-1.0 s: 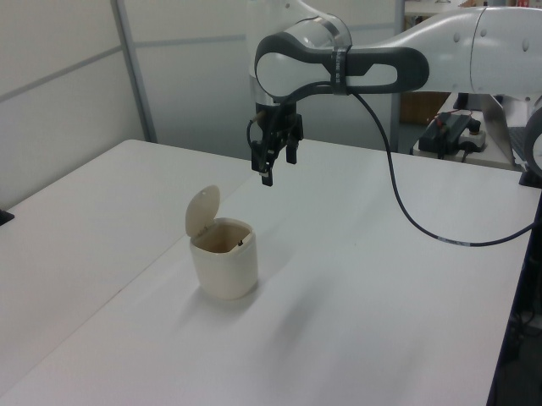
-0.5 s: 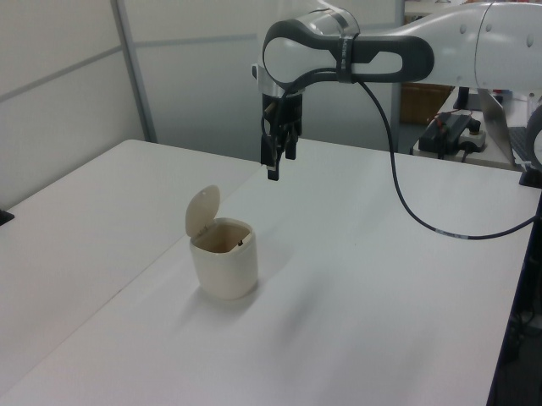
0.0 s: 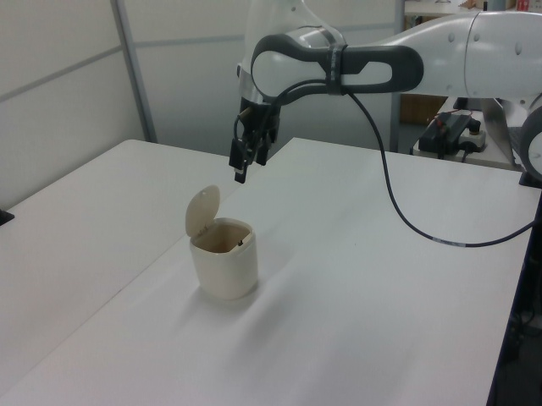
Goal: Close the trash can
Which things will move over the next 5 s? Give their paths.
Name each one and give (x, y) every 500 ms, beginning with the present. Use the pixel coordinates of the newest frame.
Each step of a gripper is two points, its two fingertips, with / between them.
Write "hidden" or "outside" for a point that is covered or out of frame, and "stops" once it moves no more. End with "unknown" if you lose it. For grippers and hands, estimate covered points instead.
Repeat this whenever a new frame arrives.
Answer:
cream trash can lid: (202, 211) (202, 211) (202, 211) (202, 211) (205, 212) (216, 222) (221, 232) stops
gripper: (262, 164)/(242, 180) (237, 166)/(225, 175) (212, 178)/(212, 178) (200, 184)/(200, 184) (198, 189)/(198, 190) (220, 217)/(219, 217) (230, 232)/(230, 232) (230, 236)/(230, 236) (231, 237)/(230, 237) (231, 237)/(231, 238) (229, 228)/(228, 229)

